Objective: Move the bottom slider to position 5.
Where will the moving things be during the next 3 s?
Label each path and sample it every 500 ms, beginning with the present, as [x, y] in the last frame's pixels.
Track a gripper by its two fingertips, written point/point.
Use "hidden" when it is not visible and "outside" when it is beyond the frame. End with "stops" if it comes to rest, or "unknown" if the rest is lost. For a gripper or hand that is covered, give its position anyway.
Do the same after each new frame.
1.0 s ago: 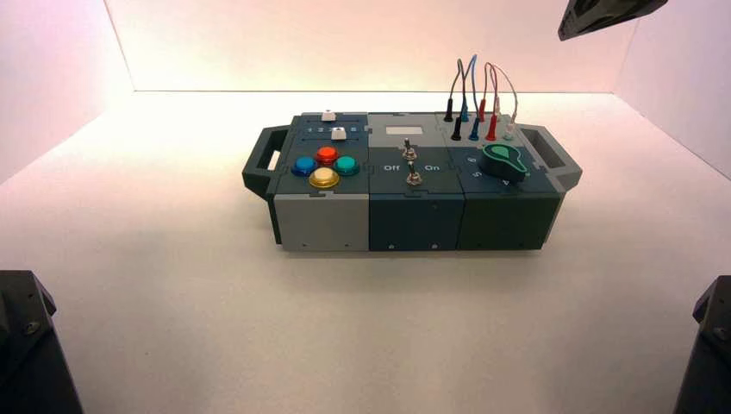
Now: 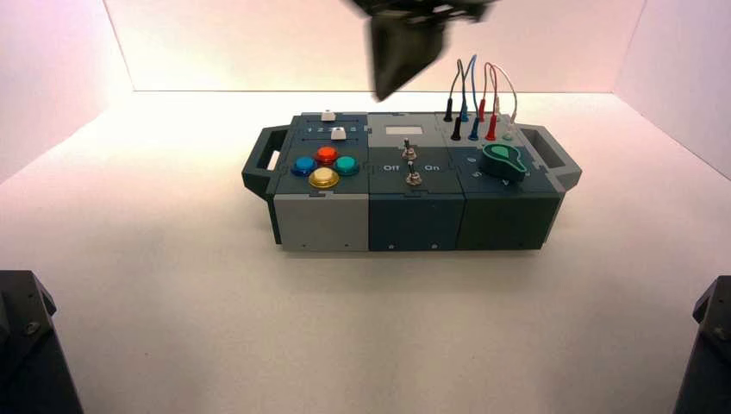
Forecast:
right gripper: [377, 98]/[380, 99] [331, 129]/[336, 129] [311, 134]/[314, 134] [321, 132]/[325, 132] [325, 134]/[330, 134] [335, 139]/[339, 139] [344, 131]/[348, 131]

